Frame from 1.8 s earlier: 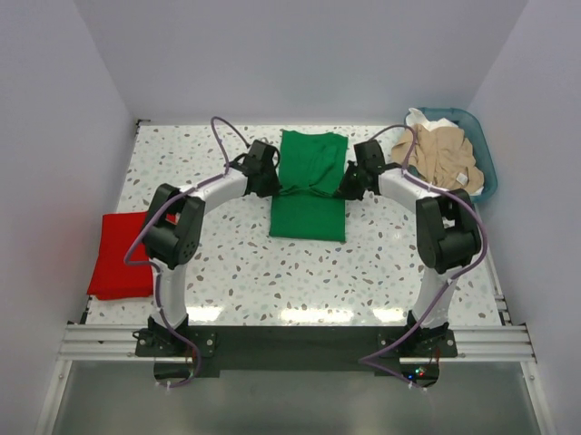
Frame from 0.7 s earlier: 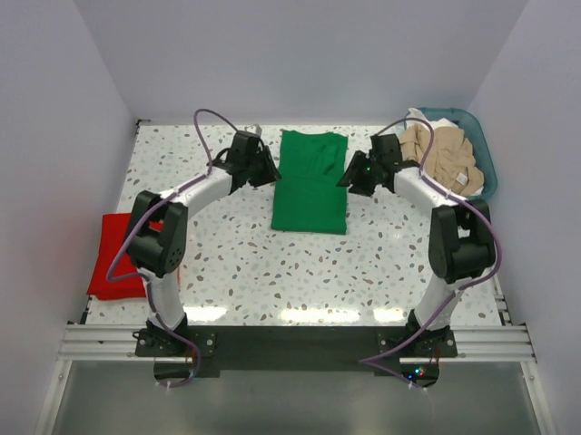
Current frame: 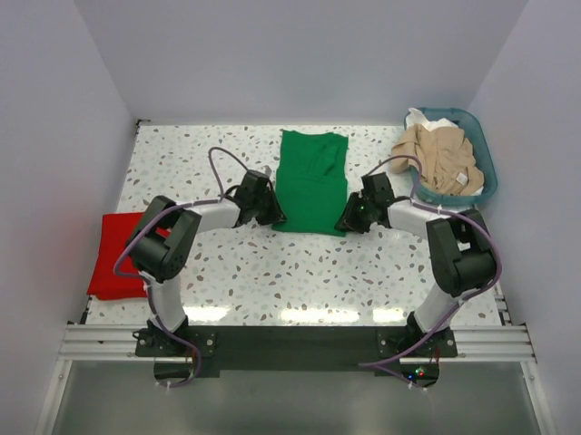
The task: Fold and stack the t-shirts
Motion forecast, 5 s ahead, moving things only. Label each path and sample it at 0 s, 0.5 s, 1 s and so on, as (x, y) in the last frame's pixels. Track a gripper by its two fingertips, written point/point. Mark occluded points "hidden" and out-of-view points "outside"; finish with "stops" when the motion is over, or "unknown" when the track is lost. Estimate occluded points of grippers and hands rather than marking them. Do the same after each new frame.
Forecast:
green t-shirt: (311, 183) (310, 194) (309, 207) (309, 214) (309, 214) (308, 217) (309, 227) (314, 233) (314, 217) (313, 202) (313, 194)
robot's left gripper: (285, 219)/(285, 219) (286, 240)/(286, 240) (270, 257)/(279, 255) (257, 269)/(271, 265) (265, 265)/(273, 262) (271, 264)/(271, 264) (269, 282)/(269, 282) (272, 272)/(272, 272) (279, 218)/(279, 218) (282, 164)/(282, 164) (260, 179)/(275, 172)
robot's right gripper: (336, 227)/(341, 229) (342, 244)/(346, 246) (349, 260)/(358, 263) (348, 267)/(356, 271) (340, 265)/(348, 270) (339, 266)/(341, 267) (348, 278)/(348, 278) (356, 277)/(356, 277) (354, 233)/(354, 233) (348, 167)/(349, 168) (345, 167)/(361, 174)

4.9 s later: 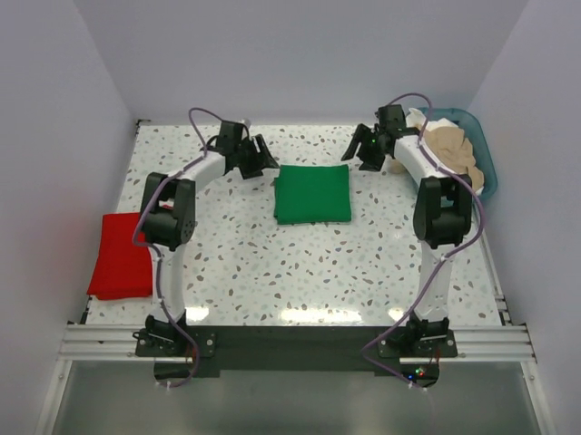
green t-shirt: (313, 194) (313, 194) (313, 194) (306, 194) (265, 187) (190, 192) (153, 197) (136, 183) (125, 205) (127, 226) (132, 245)
robot's left gripper: (264, 173)/(278, 166) (265, 195)/(281, 188) (273, 199)/(286, 193) (288, 200)/(288, 200) (245, 179)/(245, 179) (164, 186)/(164, 186) (130, 181)/(131, 180) (118, 158)/(118, 158) (111, 181)/(111, 181) (106, 239)/(128, 209) (159, 211)/(185, 191)
robot's right gripper: (343, 159)/(359, 168) (335, 192)/(347, 195) (339, 207)/(349, 210) (339, 197)/(349, 200) (341, 207)/(351, 210) (338, 206)/(348, 208) (337, 206)/(347, 208) (338, 207)/(348, 209) (339, 207)/(349, 209) (340, 225)/(351, 227) (345, 227)/(358, 229)

